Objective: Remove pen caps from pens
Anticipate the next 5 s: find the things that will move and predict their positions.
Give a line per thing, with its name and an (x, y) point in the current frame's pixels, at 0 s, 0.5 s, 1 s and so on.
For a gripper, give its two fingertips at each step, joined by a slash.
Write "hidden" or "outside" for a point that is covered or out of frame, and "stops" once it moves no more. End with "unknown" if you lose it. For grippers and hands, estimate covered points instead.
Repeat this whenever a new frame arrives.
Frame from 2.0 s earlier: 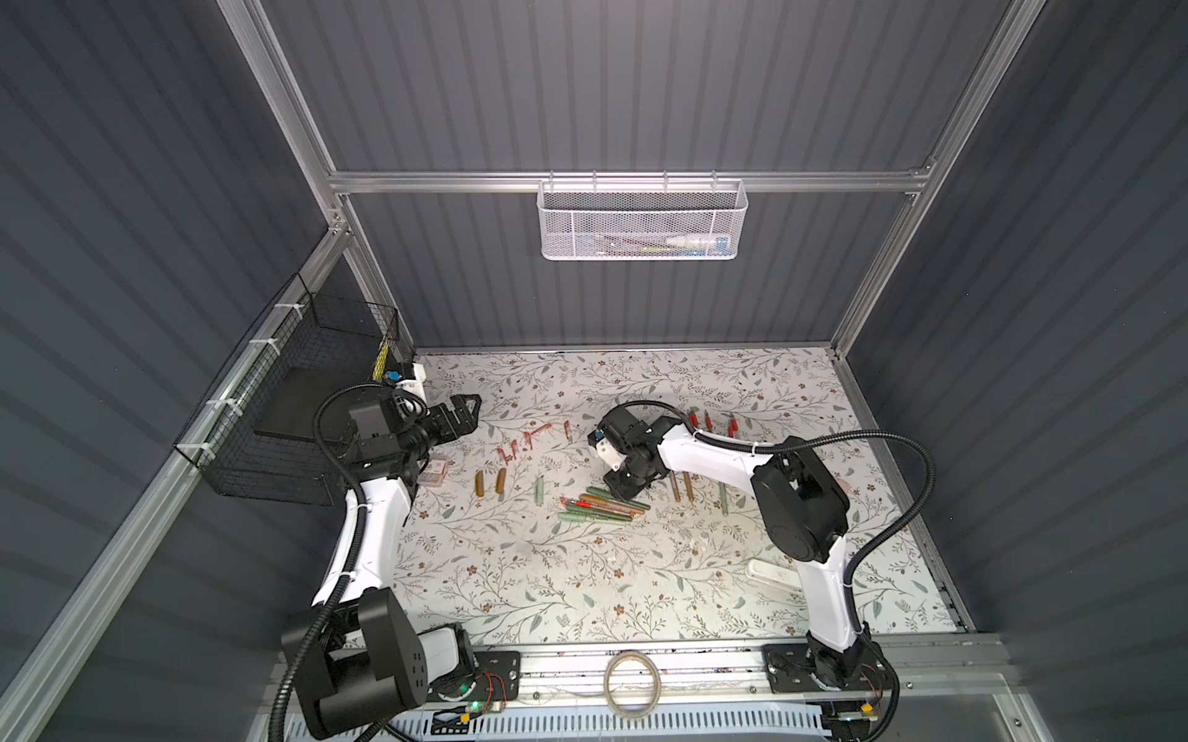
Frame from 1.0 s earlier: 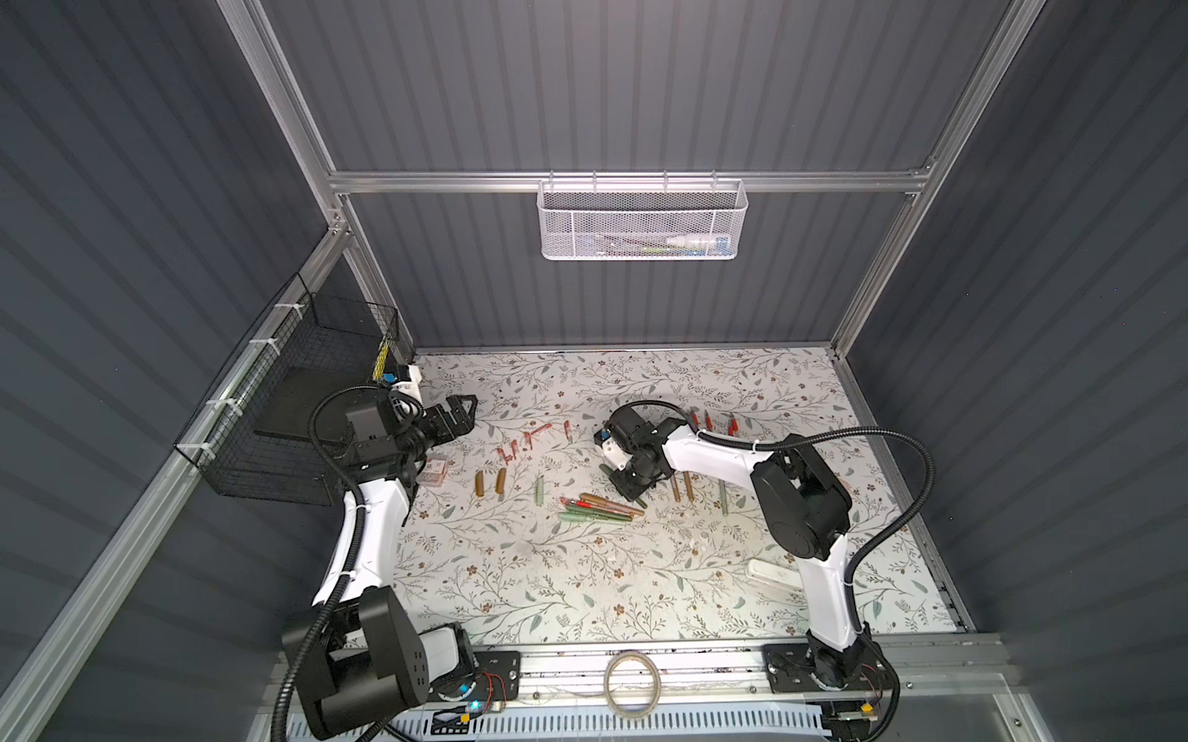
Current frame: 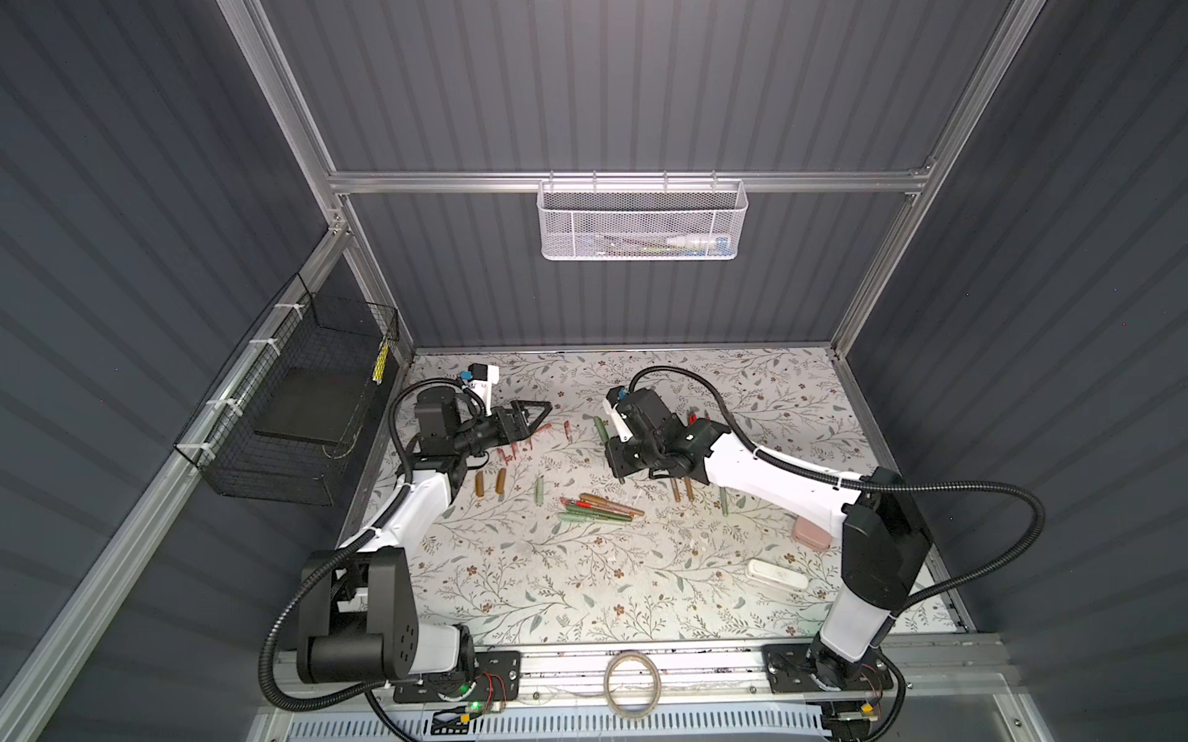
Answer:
dark green pen: (609, 449) (590, 457) (578, 461) (572, 461) (570, 460) (569, 459) (581, 470) (613, 492) (635, 494) (641, 486) (646, 478)
dark green pen cap: (600, 429) (582, 436) (573, 441) (568, 441) (564, 440) (563, 438) (561, 423) (561, 407) (569, 422) (579, 439) (590, 456)
robot's left gripper: (527, 411)/(548, 405) (567, 429)/(582, 426) (572, 426)/(578, 424) (571, 424)/(574, 423) (567, 423)/(570, 422) (567, 422)/(569, 421) (568, 422)/(571, 421) (542, 361)/(545, 359) (574, 426)/(577, 424) (583, 454)/(586, 452) (578, 457)/(588, 452)
robot's right gripper: (607, 453)/(610, 452) (587, 455)/(590, 454) (568, 461)/(571, 460) (565, 462)/(570, 461) (559, 464)/(567, 461) (559, 463)/(566, 461) (563, 468)/(566, 467) (606, 522)/(609, 521) (644, 497)/(647, 496) (648, 475)/(652, 475) (647, 476)/(650, 476)

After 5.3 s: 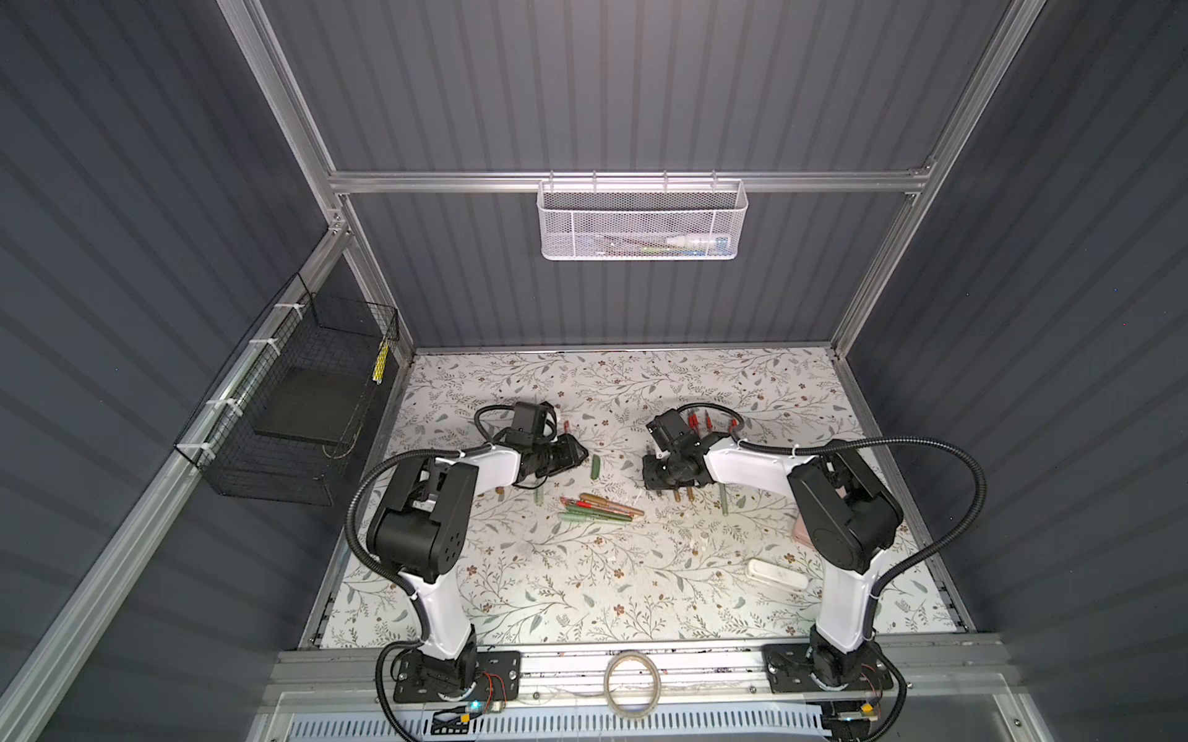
brown pen: (613, 503) (613, 503) (613, 503) (613, 503) (613, 503) (614, 502) (615, 499) (620, 494) (616, 472) (607, 459) (599, 460)
brown pen cap: (592, 497) (592, 497) (592, 497) (592, 497) (592, 497) (593, 495) (595, 491) (602, 483) (602, 457) (595, 441) (588, 441)
robot's left gripper: (574, 457)/(587, 452) (542, 407)/(572, 406) (484, 399)/(523, 397) (462, 413)/(500, 407) (456, 412)/(494, 406) (453, 412)/(491, 405) (451, 413)/(488, 404) (450, 413)/(487, 404) (464, 407)/(495, 399) (526, 408)/(546, 404) (573, 425)/(585, 423)
robot's right gripper: (648, 478)/(652, 478) (644, 476)/(652, 476) (647, 471)/(658, 471) (626, 479)/(639, 474) (605, 497)/(616, 489) (607, 505)/(618, 496) (613, 504)/(620, 498) (621, 503)/(623, 500) (616, 479)/(619, 477) (600, 465)/(604, 463) (585, 462)/(588, 461)

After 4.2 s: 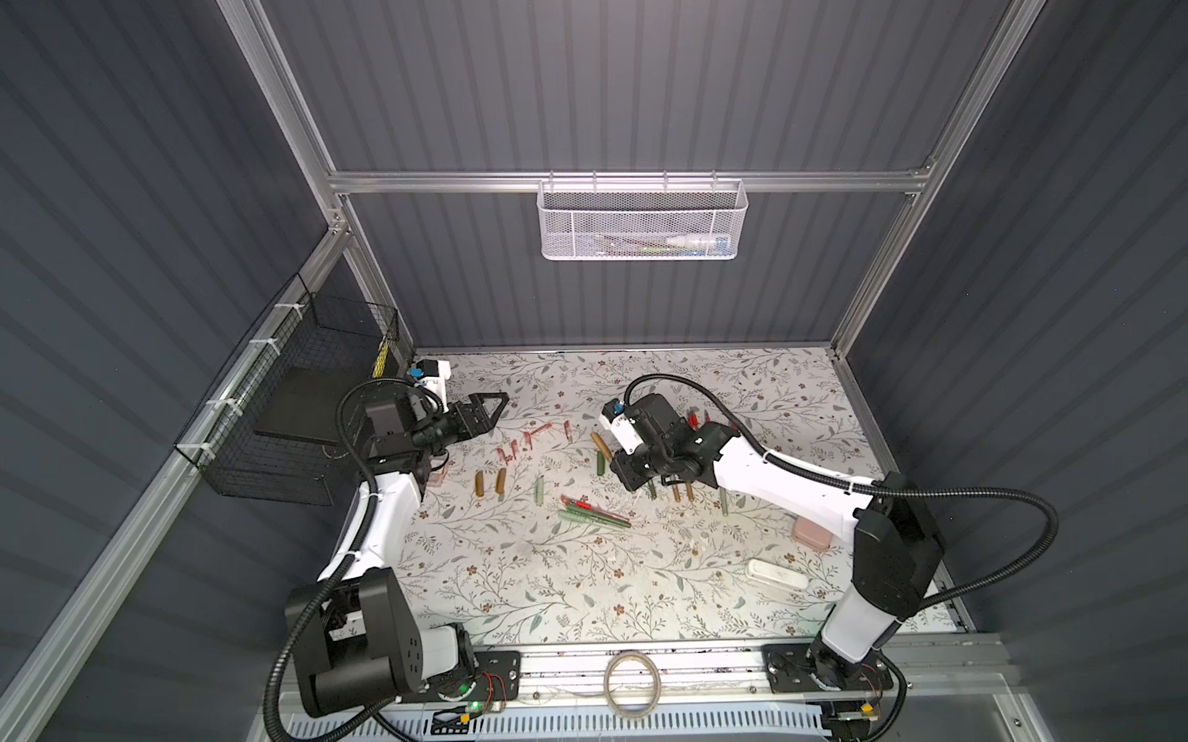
brown pen: (613, 458) (604, 460) (595, 461) (588, 461) (586, 467) (590, 487) (609, 495) (652, 482) (681, 476) stops
brown pen cap: (600, 441) (592, 441) (585, 441) (578, 441) (562, 431) (523, 411) (500, 412) (513, 448) (515, 476) stops
robot's left gripper: (480, 405)/(507, 397) (555, 417)/(571, 414) (578, 426)/(587, 424) (584, 425)/(586, 425) (580, 420)/(582, 419) (564, 421)/(566, 420) (496, 394)/(499, 393) (513, 437)/(516, 436) (518, 471)/(521, 470) (514, 475)/(518, 475) (509, 466)/(518, 465)
robot's right gripper: (611, 468)/(614, 466) (591, 464)/(594, 463) (583, 462)/(586, 461) (580, 463)/(583, 462) (572, 465)/(580, 463) (568, 471)/(571, 470) (607, 520)/(610, 519) (645, 499)/(648, 498) (686, 494)/(690, 494) stops

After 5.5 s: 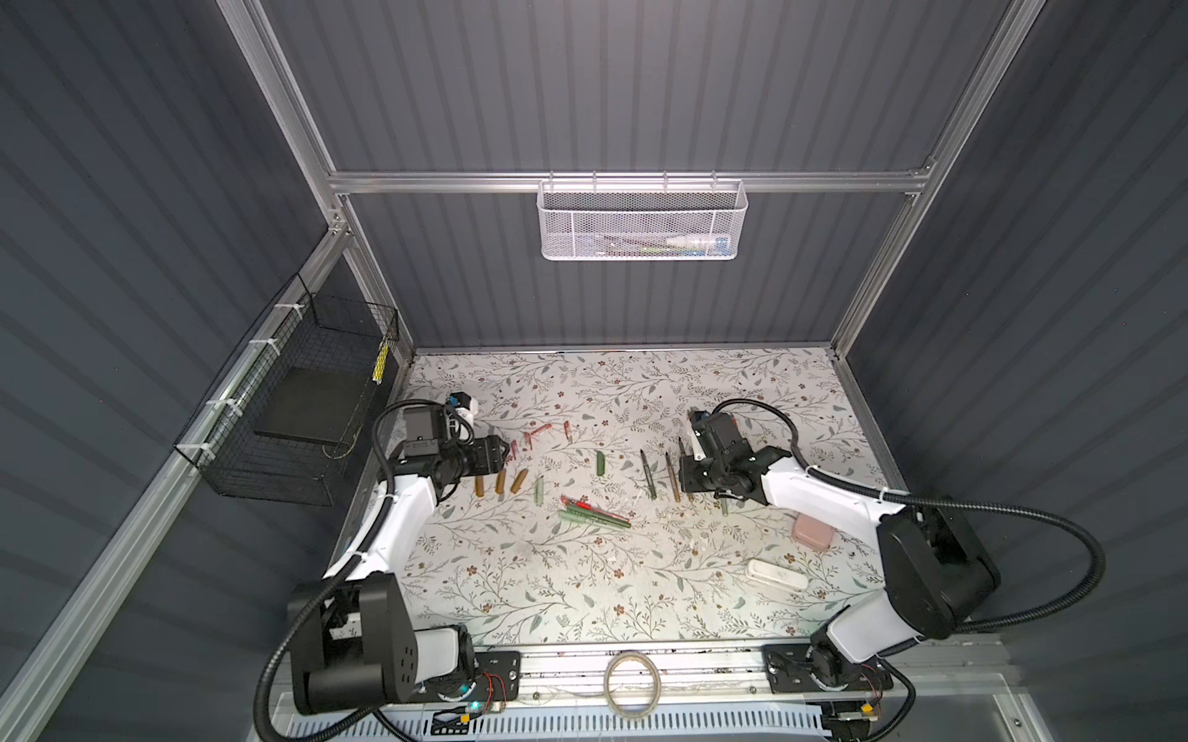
brown pen: (685, 464) (679, 467) (673, 473) (665, 476) stops
red pen: (596, 510) (596, 510) (596, 510) (596, 510) (596, 510) (596, 510) (596, 510) (598, 505) (602, 495) (609, 470) (611, 451)
translucent red pen cap: (568, 499) (568, 499) (568, 499) (568, 499) (568, 499) (568, 499) (568, 499) (571, 495) (578, 482) (588, 450) (598, 425)
robot's left gripper: (477, 449)/(506, 447) (457, 443)/(491, 435) (456, 443)/(491, 434) (454, 443)/(491, 433) (453, 445)/(490, 435) (452, 445)/(489, 434) (451, 445)/(487, 434) (450, 445)/(487, 434) (449, 445)/(486, 434) (475, 424)/(505, 414) (565, 418)/(580, 415)
robot's right gripper: (681, 473)/(684, 473) (675, 469)/(678, 469) (676, 474)/(682, 474) (672, 460)/(682, 459) (599, 478)/(611, 471) (594, 503)/(605, 495) (595, 507)/(605, 499) (600, 508)/(608, 501) (607, 501)/(609, 499) (608, 477)/(610, 475) (611, 460)/(613, 459)

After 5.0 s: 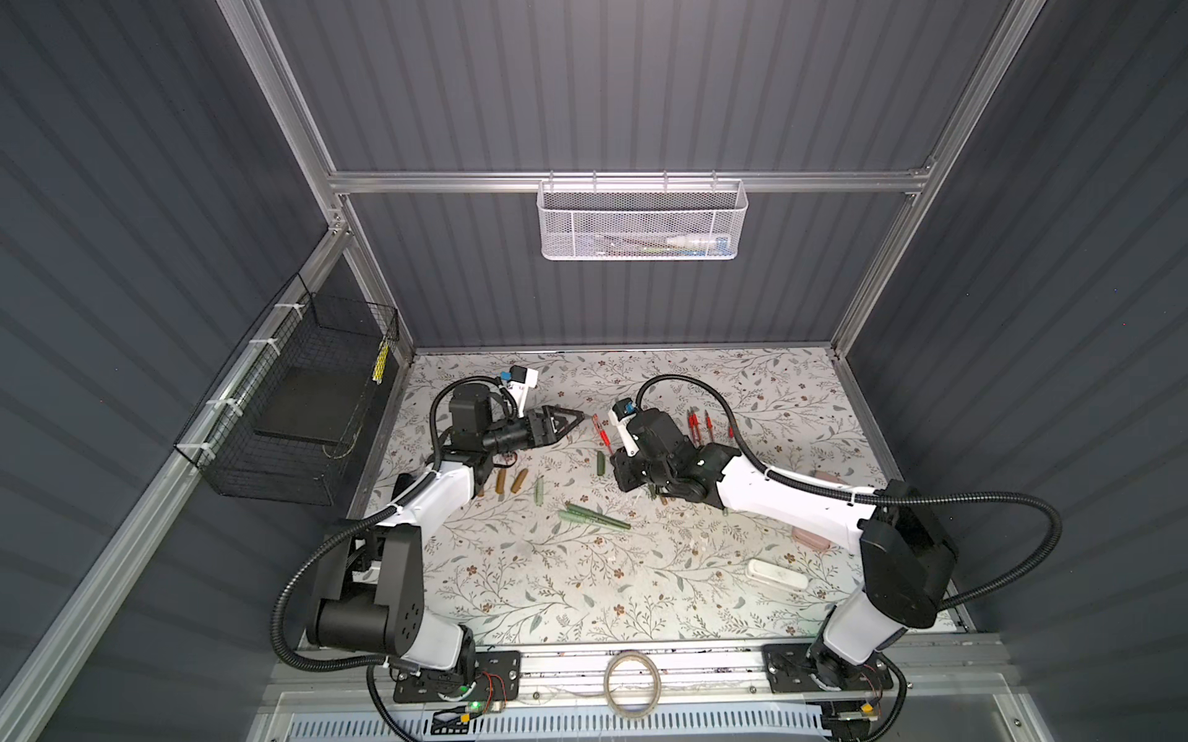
red pen: (611, 451) (592, 454) (583, 454) (582, 453) (581, 452) (581, 452) (581, 454) (597, 493) (626, 497) (657, 460) (678, 436)
translucent red pen cap: (598, 425) (583, 430) (574, 430) (573, 429) (572, 428) (572, 428) (572, 430) (545, 403) (535, 400) (547, 426) (558, 440)
robot's left gripper: (565, 418)/(580, 415) (577, 419)/(588, 415) (580, 415)/(584, 414) (583, 419)/(584, 418) (581, 418)/(583, 418) (579, 421)/(584, 418) (579, 421)/(580, 420) (557, 407)/(558, 406) (544, 414)/(546, 413) (556, 434)/(559, 433) (548, 438)/(561, 434)
robot's right gripper: (611, 460)/(613, 459) (591, 462)/(594, 461) (582, 462)/(584, 461) (582, 462)/(584, 461) (573, 457)/(577, 455) (574, 457)/(577, 456) (576, 461)/(578, 460) (587, 493)/(589, 491) (624, 500)/(626, 499) (662, 446)/(664, 446) (667, 435)/(669, 435)

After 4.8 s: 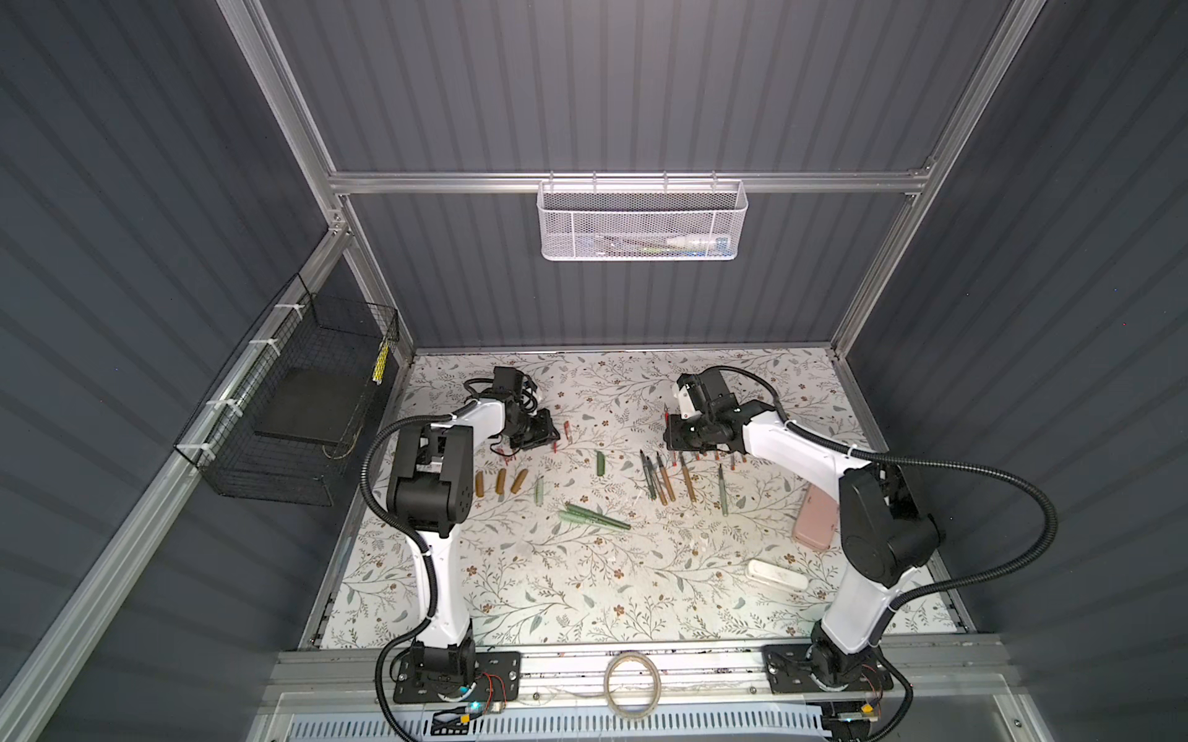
dark green pen: (598, 516) (598, 516) (598, 516) (598, 516) (598, 516) (598, 516) (598, 516) (598, 515) (604, 512) (609, 497) (594, 474)
robot's left gripper: (552, 439)/(559, 436) (540, 437)/(559, 432) (505, 418)/(542, 417) (466, 419)/(503, 412) (454, 417)/(491, 408) (447, 418)/(484, 408) (444, 417)/(481, 407) (441, 417)/(477, 405) (440, 417)/(476, 405) (452, 410)/(482, 399) (514, 407)/(528, 405)
robot's right gripper: (665, 437)/(667, 437) (675, 428)/(678, 428) (675, 421)/(677, 421) (679, 430)/(684, 430) (682, 425)/(689, 425) (623, 475)/(642, 467) (593, 512)/(609, 499) (594, 516)/(607, 505) (602, 517)/(609, 510) (620, 510)/(622, 508) (592, 478)/(595, 477)

